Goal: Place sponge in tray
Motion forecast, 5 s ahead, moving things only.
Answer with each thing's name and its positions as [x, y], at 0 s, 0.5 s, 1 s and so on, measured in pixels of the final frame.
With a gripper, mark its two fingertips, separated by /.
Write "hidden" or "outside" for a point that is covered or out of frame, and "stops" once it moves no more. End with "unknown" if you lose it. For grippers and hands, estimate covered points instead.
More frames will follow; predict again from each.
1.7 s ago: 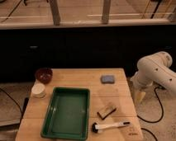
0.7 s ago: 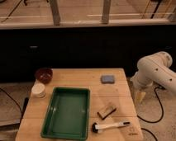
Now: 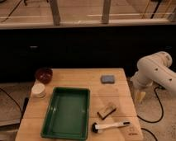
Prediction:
robot's right gripper: [137, 102]/[131, 82] [130, 97]/[124, 78] [126, 93]/[120, 75] [123, 90]/[116, 73] [123, 89]/[116, 73] [122, 88]/[114, 72] [122, 88]/[113, 73] [120, 89]/[111, 74] [119, 89]/[109, 75] [117, 89]/[107, 75] [116, 88]/[106, 75]

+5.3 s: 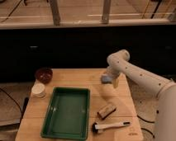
blue-gray sponge: [108, 79] [108, 79] [108, 79] [108, 79] [108, 79] [108, 79] [110, 81] [111, 81] [112, 79] [114, 76] [115, 76]
robot's right gripper: [115, 88]/[104, 76] [113, 88]/[103, 76] [112, 87]/[102, 76] [112, 88]/[102, 76] [113, 88]/[103, 76] [112, 88]/[103, 77] [110, 86]/[106, 81] [108, 83]/[108, 83] [109, 81]/[109, 81] [111, 80]/[110, 79] [112, 79]/[111, 78]

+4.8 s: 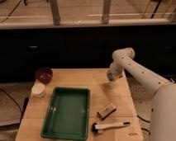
blue-gray sponge: [115, 75] [115, 76] [114, 76] [114, 77] [113, 77] [113, 79] [111, 80] [108, 82] [106, 83] [103, 85] [101, 86]
robot's right gripper: [112, 79]/[111, 78] [112, 79]/[111, 78] [112, 80]/[111, 79] [111, 80]/[110, 79] [111, 81]/[110, 80] [111, 82]/[110, 82] [109, 84]/[108, 83] [106, 85]/[105, 84] [104, 87]/[103, 86] [102, 88]/[101, 87] [100, 89]/[99, 89]

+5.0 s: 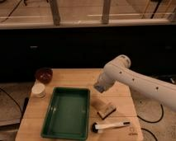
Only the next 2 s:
blue-gray sponge: [101, 86] [98, 88] [95, 89] [92, 90] [89, 92]
robot's right gripper: [100, 89]/[99, 89] [97, 91]/[96, 90] [95, 92]/[94, 92] [92, 93]/[91, 93] [89, 94]/[88, 94]

